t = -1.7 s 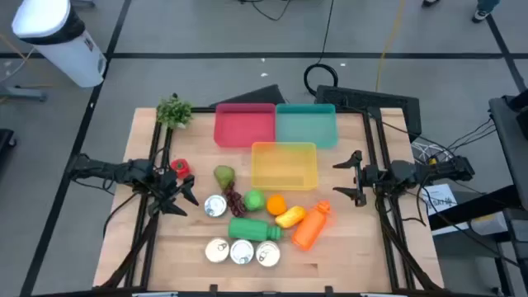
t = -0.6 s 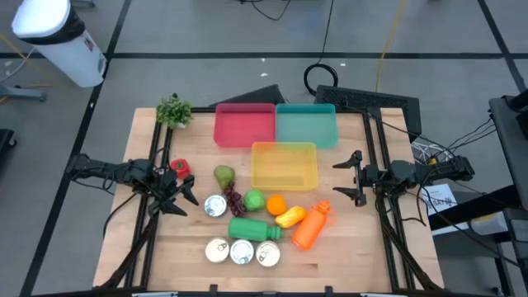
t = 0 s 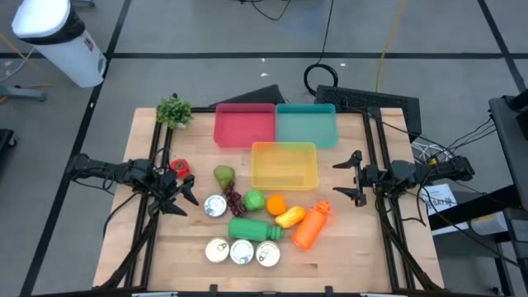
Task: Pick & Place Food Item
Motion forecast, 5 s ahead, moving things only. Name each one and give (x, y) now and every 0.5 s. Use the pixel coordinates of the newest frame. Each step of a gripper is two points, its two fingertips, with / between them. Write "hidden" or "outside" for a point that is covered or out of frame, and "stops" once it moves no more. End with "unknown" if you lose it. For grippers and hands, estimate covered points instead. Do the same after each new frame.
robot's right gripper: (331, 190)/(330, 171) (331, 190)/(330, 171) (331, 190)/(330, 171) (331, 190)/(330, 171) (331, 190)/(330, 171) (331, 190)/(330, 171) (335, 196)/(329, 180) (335, 197)/(329, 179) (335, 194)/(330, 177) (334, 177)/(332, 163) (332, 212)/(324, 193)

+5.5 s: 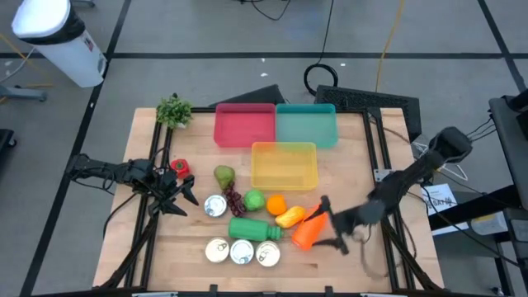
orange bottle: (311, 226) (321, 220) (330, 215) (339, 213) (337, 215) (337, 222) (323, 209) (306, 191) (299, 153) (300, 125) (302, 113)
yellow mango: (290, 217) (294, 211) (296, 206) stops
robot's right gripper: (310, 246)/(303, 224) (311, 238)/(305, 221) (327, 229)/(324, 211) (336, 223)/(334, 206) (339, 222)/(338, 207) (333, 229)/(331, 216) (320, 223)/(318, 209) (302, 194)/(303, 180) (297, 155)/(302, 142) (297, 127)/(303, 115) (301, 122)/(304, 111)

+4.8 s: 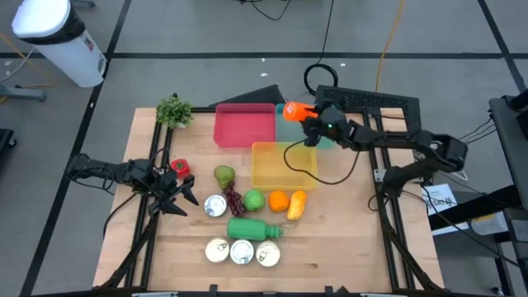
robot's left gripper: (198, 206)/(187, 216) (198, 206)/(187, 216) (198, 206)/(187, 216) (199, 201)/(187, 212) (195, 193)/(183, 204) (201, 177)/(194, 189) (206, 170)/(202, 181) (236, 207)/(233, 222) (238, 220)/(236, 235) (241, 223)/(239, 237) (239, 218)/(237, 238)
robot's right gripper: (300, 120)/(304, 109) (301, 121)/(304, 110) (299, 135)/(305, 125) (308, 195)/(305, 182) (316, 209)/(310, 195) (333, 197)/(328, 183) (339, 191)/(335, 179) stops

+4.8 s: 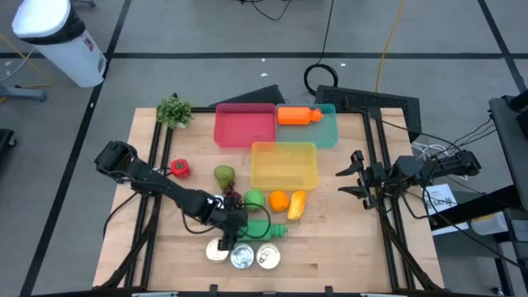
green bottle: (259, 230) (260, 229) (261, 230) (259, 223) (264, 209) (264, 208) (262, 222) (262, 229) (267, 226) stops
robot's left gripper: (240, 219)/(238, 237) (241, 219)/(239, 238) (240, 220)/(239, 234) (243, 213)/(242, 226) (246, 200)/(246, 212) (252, 194)/(252, 207) (250, 202)/(250, 211) (247, 215)/(245, 233) (250, 219)/(250, 238) (251, 217)/(251, 234) (251, 219)/(250, 239)
robot's right gripper: (339, 187)/(336, 175) (339, 187)/(336, 175) (339, 187)/(336, 175) (339, 187)/(336, 175) (336, 188)/(333, 176) (311, 188)/(311, 177) (297, 202)/(296, 184) (286, 226)/(282, 208) (284, 223)/(280, 204) stops

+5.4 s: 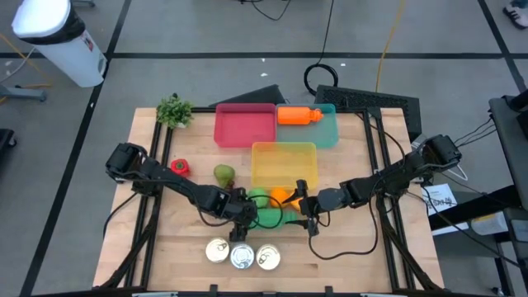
green bottle: (270, 218) (270, 214) (270, 210) (271, 206) (272, 204) (273, 204) (275, 200) (285, 171) (298, 130) (304, 115) (303, 125)
round green fruit: (258, 198) (258, 201) (258, 203) (257, 206) stops
robot's left gripper: (249, 208)/(249, 227) (251, 210)/(250, 226) (249, 206)/(249, 219) (249, 201)/(250, 215) (252, 200)/(253, 214) (253, 199)/(254, 213) (255, 195)/(255, 217) (243, 180)/(241, 204) (233, 162)/(235, 184) stops
robot's right gripper: (285, 222)/(281, 204) (285, 222)/(282, 204) (285, 220)/(282, 202) (291, 214)/(288, 197) (291, 214)/(289, 196) (290, 208)/(289, 196) (291, 207)/(290, 195) (301, 183)/(303, 171) (312, 138)/(317, 128) (315, 125)/(318, 116) (313, 131)/(317, 122)

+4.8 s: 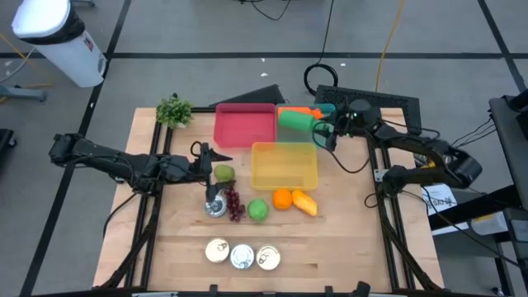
green bottle: (303, 122) (304, 130) (309, 134) (306, 135) stops
robot's right gripper: (313, 129)/(317, 120) (313, 135)/(317, 125) (311, 129)/(317, 119) (312, 191)/(304, 178) (326, 230)/(316, 213) (303, 212)/(306, 197) (306, 214)/(311, 201) (301, 213)/(305, 199) stops

